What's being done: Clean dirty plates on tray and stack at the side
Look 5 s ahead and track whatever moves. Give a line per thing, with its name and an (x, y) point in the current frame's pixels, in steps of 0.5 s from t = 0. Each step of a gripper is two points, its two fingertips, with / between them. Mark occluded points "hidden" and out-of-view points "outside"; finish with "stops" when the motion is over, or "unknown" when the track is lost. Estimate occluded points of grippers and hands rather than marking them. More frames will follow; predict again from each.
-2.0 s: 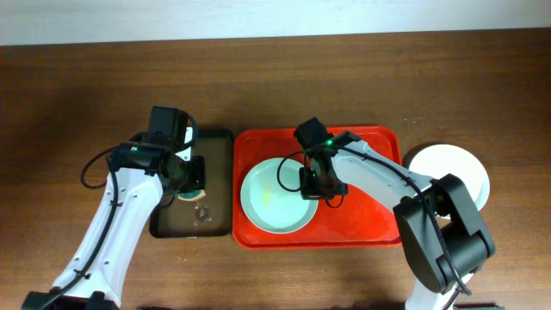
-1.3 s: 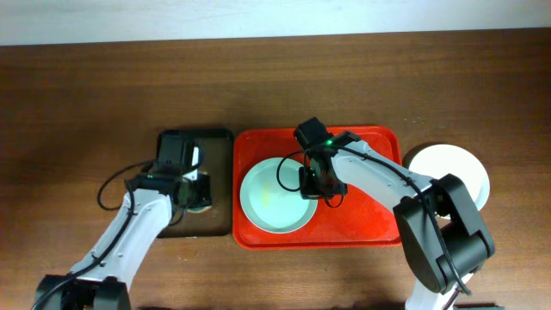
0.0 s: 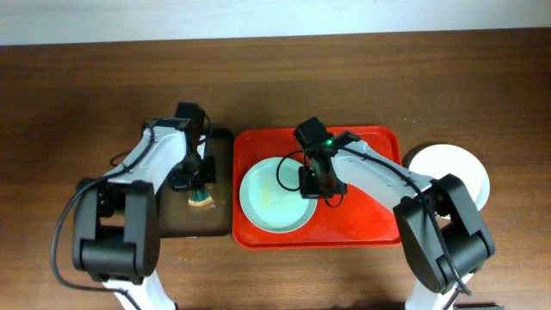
green and yellow sponge: (201, 193) (202, 189) (206, 184) (223, 178) (258, 186) (262, 185) (255, 188) (267, 193) (262, 192) (257, 188) (256, 186)
robot's left gripper: (201, 188)/(201, 188) (201, 167)/(201, 167) (204, 180)/(204, 180) (231, 169)/(231, 169) (259, 183)/(259, 183) (269, 187)/(269, 187) (259, 183)/(259, 183) (271, 193)/(271, 193) (259, 179)/(259, 179) (277, 194)/(277, 194) (261, 195)/(261, 195)

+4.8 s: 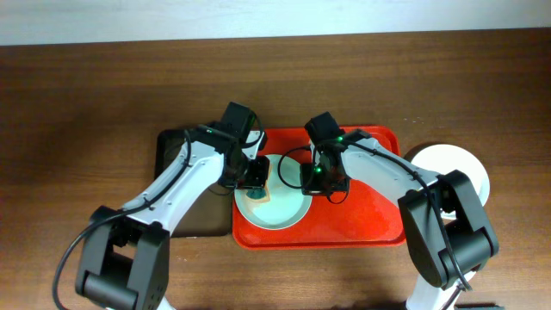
pale green plate: (274, 191) (274, 191) (273, 191) (273, 192) (272, 192) (272, 192) (272, 192) (262, 184) (234, 162) (205, 134) (188, 112)
green and yellow sponge: (258, 185) (253, 188) (238, 193) (217, 198) (201, 203) stops
robot's left gripper: (262, 184)/(262, 184) (273, 198)/(273, 198) (257, 192)/(257, 192) (232, 177)/(232, 177) (200, 203)/(200, 203) (165, 175)/(209, 169) (127, 184)/(179, 175) stops
robot's right gripper: (309, 193)/(309, 193) (309, 193)/(309, 193) (309, 192)/(309, 192) (309, 192)/(309, 192) (308, 192)/(309, 192) (308, 192)/(309, 192) (305, 193)/(312, 193) (319, 194)/(319, 194) (309, 152)/(309, 152) (236, 136)/(236, 136) (216, 90)/(216, 90)

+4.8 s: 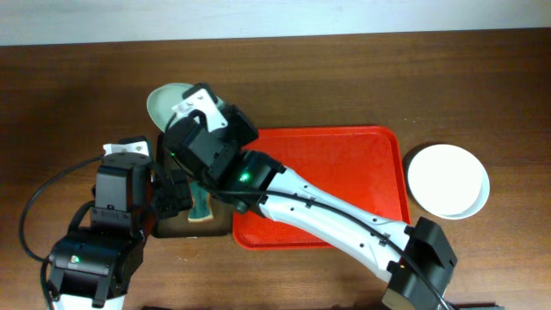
pale green plate: (185, 112) (192, 111) (198, 111) (268, 122) (381, 141) (448, 159) (448, 176) stops
robot's right gripper: (225, 104)/(226, 104) (222, 86)/(222, 86) (222, 87)/(222, 87) (242, 136)/(242, 136) (395, 135)/(395, 135) (492, 199)/(492, 200) (447, 168)/(474, 200) (445, 160)/(471, 193) (441, 156)/(467, 188) (378, 140)/(419, 153) (425, 190)/(476, 191)

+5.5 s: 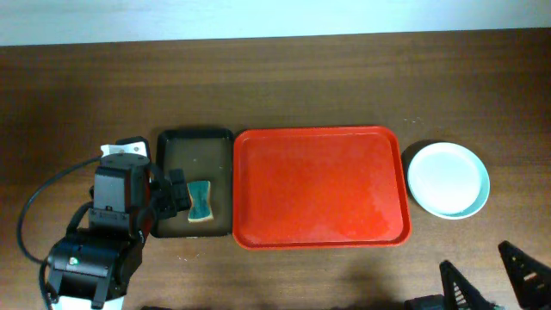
robot's left gripper: (124, 185)/(177, 175) (124, 185)/(177, 175) (124, 185)/(177, 175) (124, 185)/(177, 175) (124, 185)/(177, 175) (124, 185)/(177, 175) (124, 185)/(177, 175) (124, 185)/(177, 175) (55, 190)/(118, 177) (7, 231)/(70, 241) (101, 187)/(150, 184)
robot's right gripper: (443, 256)/(498, 239) (422, 220)/(476, 203) (408, 189)/(466, 172) (368, 196)/(413, 183) (382, 189)/(428, 184) stops

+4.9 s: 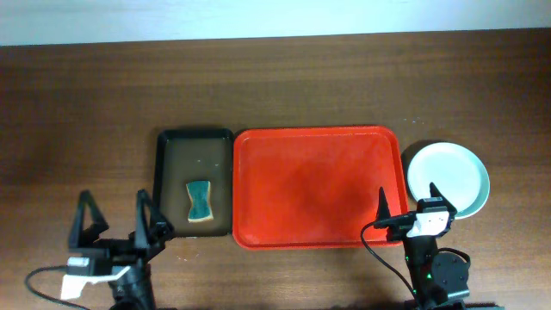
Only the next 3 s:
robot's left gripper: (88, 190)/(141, 188) (134, 200)/(177, 192) (137, 198)/(183, 194) stops

